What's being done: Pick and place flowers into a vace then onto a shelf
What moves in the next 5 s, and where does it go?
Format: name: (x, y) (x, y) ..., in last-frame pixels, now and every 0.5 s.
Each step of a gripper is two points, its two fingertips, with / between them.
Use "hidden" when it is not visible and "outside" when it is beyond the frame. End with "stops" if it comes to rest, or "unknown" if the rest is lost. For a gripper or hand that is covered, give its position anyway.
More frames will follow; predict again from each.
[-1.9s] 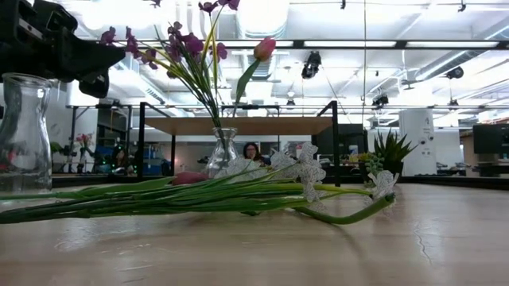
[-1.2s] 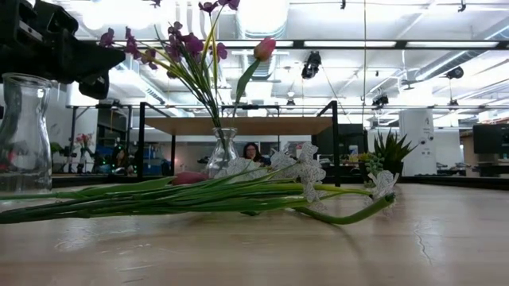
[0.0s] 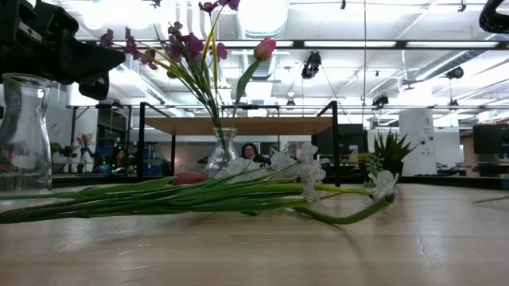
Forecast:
blue flower bunch: (504, 197) (491, 164) (419, 82) (384, 47) (436, 22) (349, 12) (260, 11) (242, 14) (231, 23) (223, 38) (225, 47)
robot's right gripper: outside outside (475, 105)/(475, 105) (398, 56)/(398, 56) (405, 16)/(405, 16) outside outside (242, 2)/(242, 2) (236, 13)/(236, 13) (223, 38)/(223, 38) (225, 49)/(225, 49)

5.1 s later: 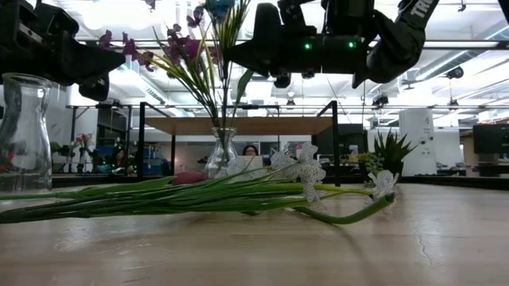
blue flower bunch: (226, 49) (230, 61) (234, 73) (236, 80) (241, 81) (248, 82) (252, 82) stops
robot's left gripper: (119, 60)/(119, 60) (119, 60)/(119, 60) (119, 60)/(119, 60) (119, 60)/(119, 60) (119, 60)/(119, 60) (119, 60)/(119, 60) (119, 60)/(119, 60) (120, 60)/(120, 60) (120, 56)/(120, 56) (115, 31)/(115, 31) (117, 39)/(111, 33)
robot's right gripper: (226, 52)/(226, 52) (226, 69)/(226, 69) (228, 89)/(228, 89) (227, 89)/(229, 90) (233, 87)/(241, 94) (269, 92)/(275, 99) (318, 74)/(316, 83) (369, 5)/(365, 14) (381, 18)/(377, 26) (386, 54)/(382, 60) (393, 53)/(391, 56)

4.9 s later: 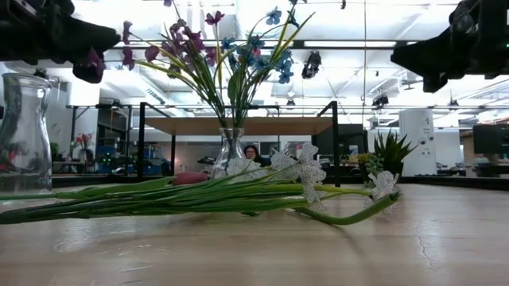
robot's left gripper: (115, 39)/(113, 37) (114, 10)/outside outside outside (126, 6)/outside outside outside (43, 43)/(36, 30) (18, 97)/(2, 88) outside outside
robot's right gripper: (393, 54)/(391, 58) (391, 58)/(390, 61) (390, 63)/(389, 66) stops

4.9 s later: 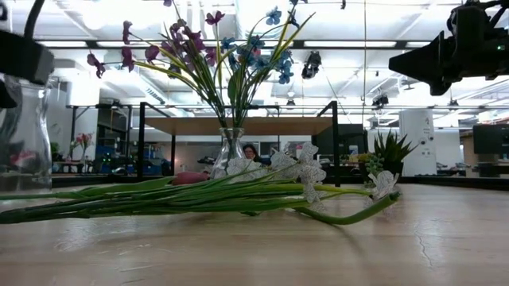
dark pink tulip: (99, 191) (100, 191) (101, 191) (103, 191) (126, 96) (139, 38) hidden hidden (72, 10) (99, 8) (84, 10)
white flower bunch: (215, 195) (215, 195) (215, 195) (215, 195) (225, 196) (232, 196) stops

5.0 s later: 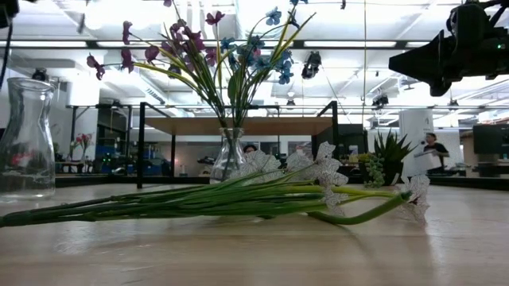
dark pink tulip: (84, 10) (52, 5) hidden hidden hidden hidden (85, 8) (95, 16) (102, 19) (109, 21) (113, 22)
robot's left gripper: outside outside outside outside outside outside outside (102, 13)/(102, 13) (99, 46)/(99, 46) (90, 52)/(90, 52) (92, 65)/(92, 65)

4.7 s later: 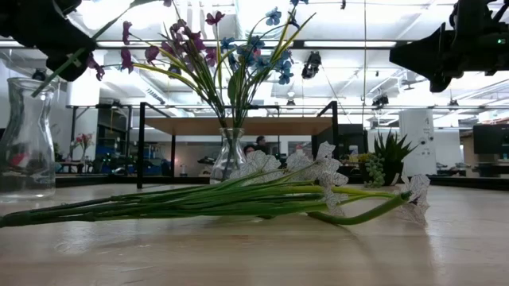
dark pink tulip: (111, 22) (113, 22) (115, 21) (114, 20) (111, 20) (108, 23) (101, 48) (94, 69) (92, 73) stops
tall clear glass vase: (27, 141) (34, 141) (40, 141) (49, 141) (59, 141) (65, 141) stops
robot's left gripper: (93, 49)/(93, 49) (91, 60)/(91, 60) (97, 57)/(97, 57) (100, 43)/(100, 43) (104, 57)/(104, 57) (103, 52)/(103, 52) (97, 59)/(96, 58) (107, 41)/(92, 28) outside outside outside

